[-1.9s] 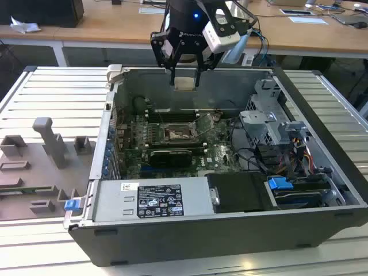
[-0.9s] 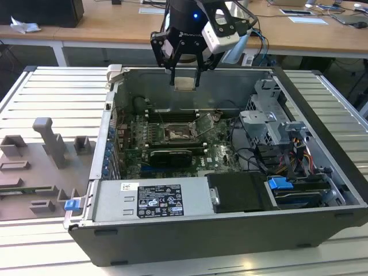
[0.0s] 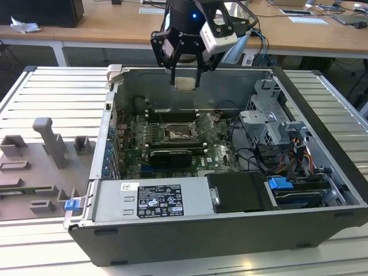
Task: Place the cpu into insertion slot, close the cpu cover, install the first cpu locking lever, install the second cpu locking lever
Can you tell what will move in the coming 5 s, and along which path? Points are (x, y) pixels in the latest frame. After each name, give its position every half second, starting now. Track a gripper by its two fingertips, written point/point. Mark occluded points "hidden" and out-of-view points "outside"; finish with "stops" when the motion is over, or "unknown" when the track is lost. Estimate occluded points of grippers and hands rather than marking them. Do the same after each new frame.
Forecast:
gripper: (195, 87)/(175, 86) (195, 87)/(175, 86) (195, 89)/(175, 86) (195, 91)/(174, 89) (195, 92)/(175, 89) (195, 93)/(176, 89) (196, 94)/(176, 89) stops

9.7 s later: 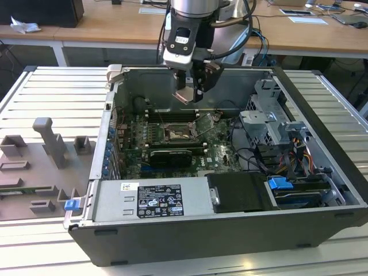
silver CPU chip: (186, 95) (186, 96) (186, 97) (186, 98) (186, 99) (186, 100) (186, 102) (186, 104) (186, 106) stops
gripper: (197, 102)/(182, 93) (196, 103)/(183, 93) (196, 105)/(184, 94) (196, 106)/(185, 95) (196, 107)/(186, 95) (195, 109)/(187, 97) (194, 111)/(189, 98) (194, 113)/(190, 100) (193, 115)/(190, 102) stops

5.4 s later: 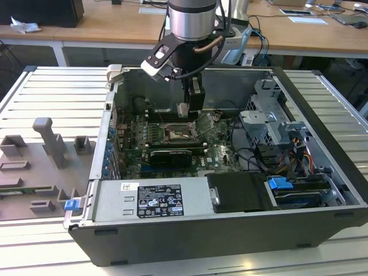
silver CPU chip: (186, 110) (185, 113) (183, 115) (180, 117) (179, 119) (179, 122) (179, 126) (179, 127) stops
gripper: (193, 119)/(189, 106) (191, 122)/(188, 109) (190, 124)/(187, 112) (185, 126)/(183, 114) (184, 127)/(181, 115) (183, 131)/(181, 119) (183, 134)/(181, 122) (182, 136)/(181, 124) stops

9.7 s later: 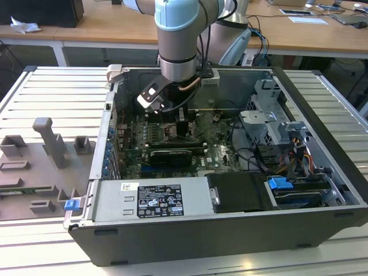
gripper: (182, 138)/(181, 125) (182, 135)/(181, 126) (182, 131)/(181, 130) (181, 130)/(181, 130) (181, 129)/(181, 129) (182, 127)/(182, 127) (182, 124)/(182, 124) (183, 116)/(183, 116) (185, 113)/(185, 113) (190, 113)/(190, 113) (190, 116)/(190, 116)

